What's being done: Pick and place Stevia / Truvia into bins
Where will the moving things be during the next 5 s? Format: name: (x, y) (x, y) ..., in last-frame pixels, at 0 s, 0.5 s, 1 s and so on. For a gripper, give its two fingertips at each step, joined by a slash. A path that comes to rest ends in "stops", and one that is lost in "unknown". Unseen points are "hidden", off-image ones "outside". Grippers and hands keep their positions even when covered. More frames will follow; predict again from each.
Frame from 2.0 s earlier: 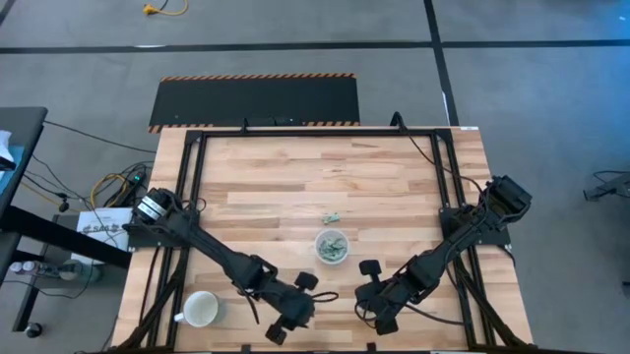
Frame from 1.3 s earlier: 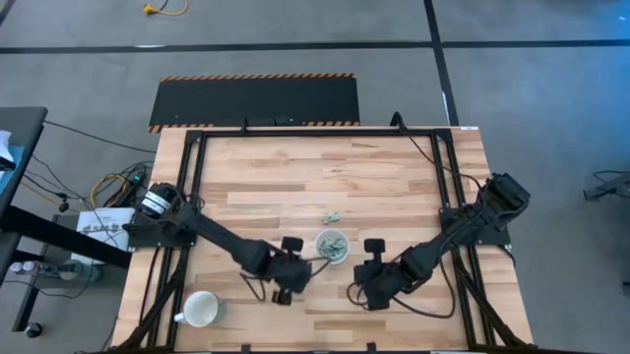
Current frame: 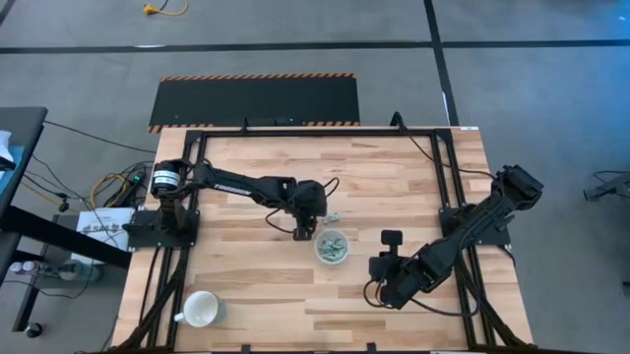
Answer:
green sweetener packet: (331, 218) (331, 218) (331, 218) (331, 218) (331, 218) (331, 218) (331, 218) hidden hidden hidden (328, 204)
robot's left gripper: (318, 214)/(317, 222) (322, 210)/(321, 221) (322, 209)/(321, 222) (323, 208)/(321, 222) (328, 216)/(326, 229) (326, 217)/(324, 227) (324, 219)/(324, 220) (324, 217)/(324, 217) (323, 217)/(323, 217) (323, 215)/(323, 215) (322, 204)/(322, 204)

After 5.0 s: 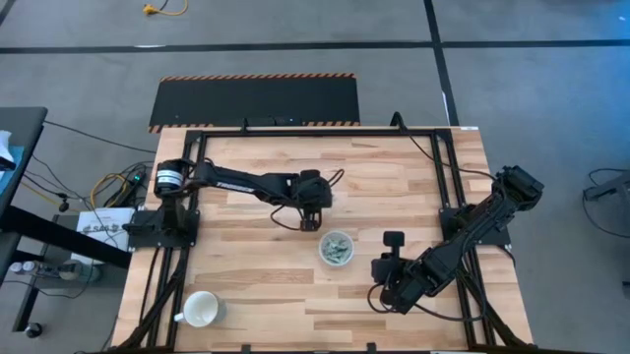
green sweetener packet: (328, 204) (331, 206) (328, 239) (328, 246) (329, 244) (329, 243) (322, 244) stops
robot's left gripper: (322, 204)/(322, 204) (325, 208)/(325, 208) (322, 256)/(322, 256) (325, 246)/(325, 246) (325, 245)/(325, 246) (326, 242)/(324, 248) (308, 240)/(306, 247) (320, 249)/(318, 255) (319, 245)/(317, 252) (319, 231)/(318, 239) (324, 216)/(323, 223)
robot's right gripper: (373, 262)/(373, 262) (373, 262)/(373, 262) (372, 263)/(372, 263) (372, 263)/(372, 263) (372, 263)/(372, 263) (372, 263)/(372, 263) (372, 263)/(372, 263) (371, 264)/(371, 264) (371, 264)/(371, 264) (383, 265)/(383, 265) (396, 244)/(396, 244)

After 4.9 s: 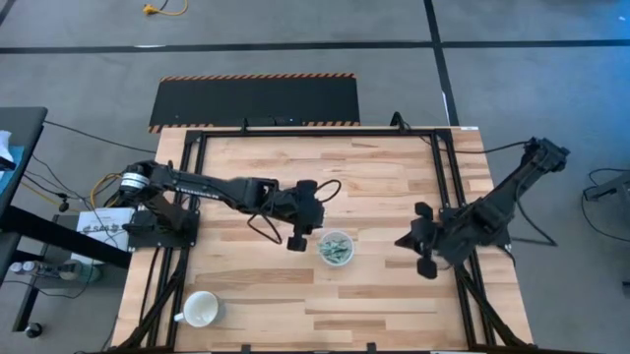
robot's left gripper: (323, 219)/(322, 226) (330, 208)/(329, 215) (317, 191)/(316, 198) (276, 164)/(277, 171) (242, 173)/(242, 177) (225, 179)/(225, 184) (220, 184)/(220, 188) (232, 189)/(231, 193) (243, 195)/(243, 199) stops
robot's right gripper: (395, 244)/(395, 244) (395, 242)/(395, 242) (398, 226)/(398, 226) (414, 207)/(414, 207) (415, 217)/(415, 217) (411, 232)/(411, 232) (409, 237)/(409, 237) (409, 239)/(409, 239) (414, 250)/(414, 250) stops

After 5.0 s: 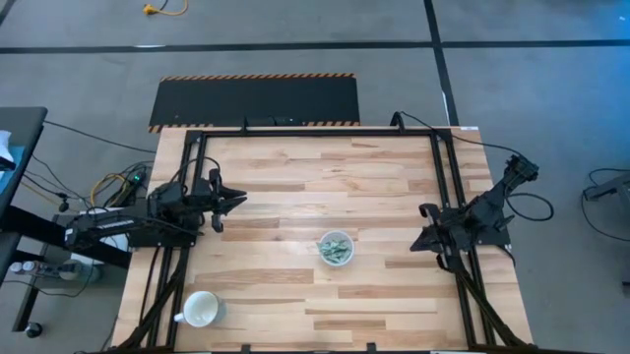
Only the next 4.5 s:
robot's right gripper: (411, 250)/(411, 250) (400, 212)/(400, 212) (397, 198)/(397, 198) (392, 211)/(392, 211) stops

